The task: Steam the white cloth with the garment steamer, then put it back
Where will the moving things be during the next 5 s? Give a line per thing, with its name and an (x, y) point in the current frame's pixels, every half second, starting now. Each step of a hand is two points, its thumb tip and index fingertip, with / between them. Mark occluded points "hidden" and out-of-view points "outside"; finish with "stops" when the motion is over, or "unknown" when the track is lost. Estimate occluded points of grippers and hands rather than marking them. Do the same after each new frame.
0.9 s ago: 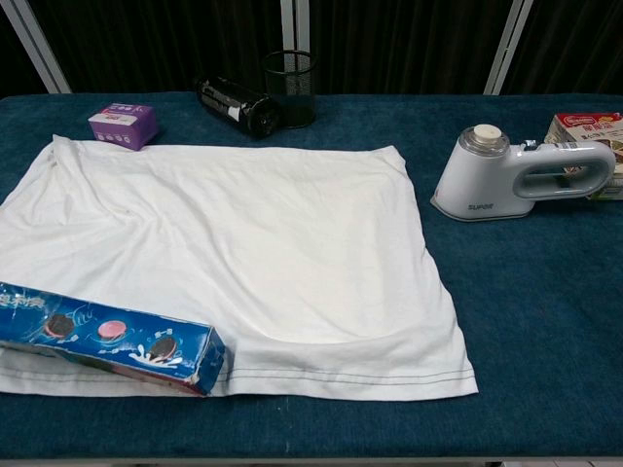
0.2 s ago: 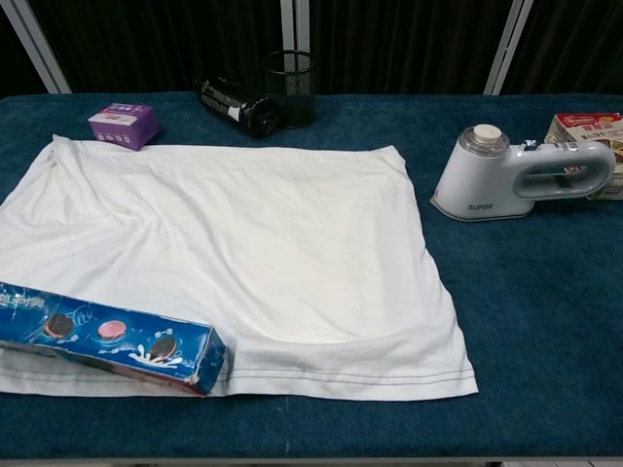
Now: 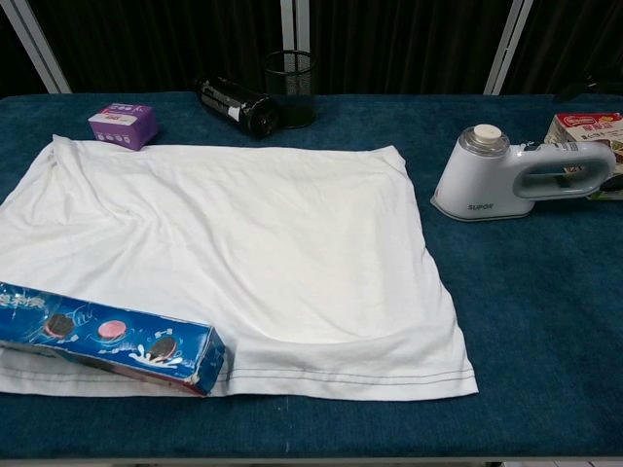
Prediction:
white handheld garment steamer: (518, 173) (518, 173) (518, 173) (518, 173) (519, 174) (522, 176) (524, 177) (517, 169) (498, 128) (471, 94) (394, 149)
left robot hand: outside outside outside outside outside outside outside outside outside (90, 196)/(126, 177) (100, 225)/(130, 211)
right robot hand: (601, 188)/(555, 100) (569, 189)/(543, 142) (551, 198)/(527, 144) (548, 198)/(525, 145) (547, 207)/(529, 156) (545, 214)/(538, 176) (543, 217)/(539, 179) (530, 210)/(531, 172) (505, 171)/(514, 132) (479, 137)/(487, 97) (405, 181)/(405, 145)

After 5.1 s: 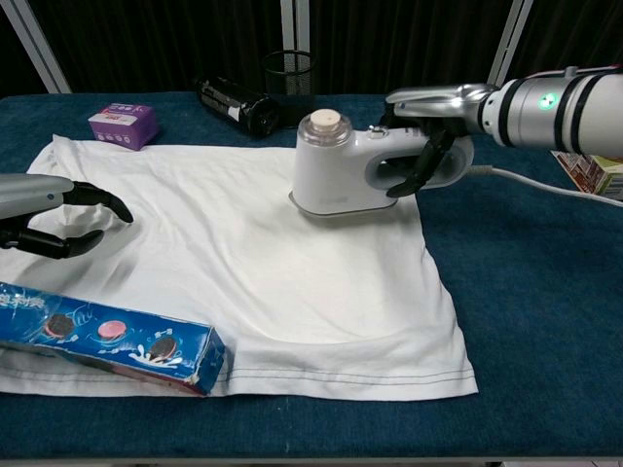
white handheld garment steamer: (377, 163) (326, 194) (335, 259) (350, 178) (358, 172) (382, 176) (346, 226) (352, 188) (389, 118) (531, 156) (524, 180)
left robot hand: (102, 233)/(131, 220) (112, 240)/(143, 217) (116, 244)/(147, 218) (120, 242)/(152, 216) (121, 241)/(153, 214) (122, 238)/(154, 211) (124, 234)/(156, 207) (125, 233)/(157, 206) (107, 201)/(139, 173) outside outside
right robot hand: (387, 194)/(386, 159) (339, 220)/(333, 189) (358, 281)/(346, 243) (363, 205)/(359, 172) (369, 200)/(366, 170) (393, 203)/(391, 174) (364, 250)/(355, 216) (365, 215)/(360, 183) (396, 155)/(401, 124) (542, 193)/(551, 159) (535, 214)/(534, 167)

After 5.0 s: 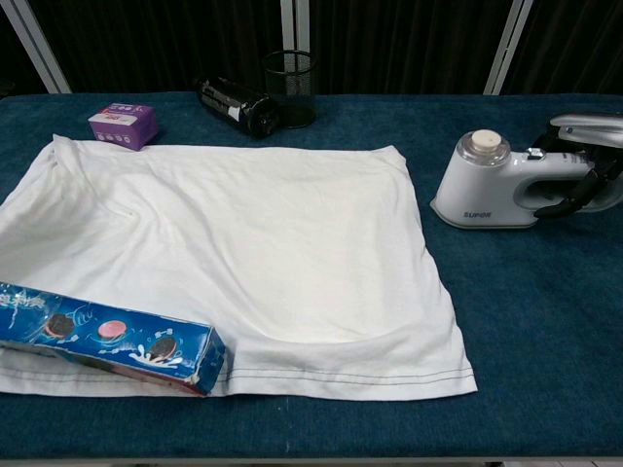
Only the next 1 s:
right robot hand: (535, 214)/(534, 167) (567, 197)/(523, 101) outside

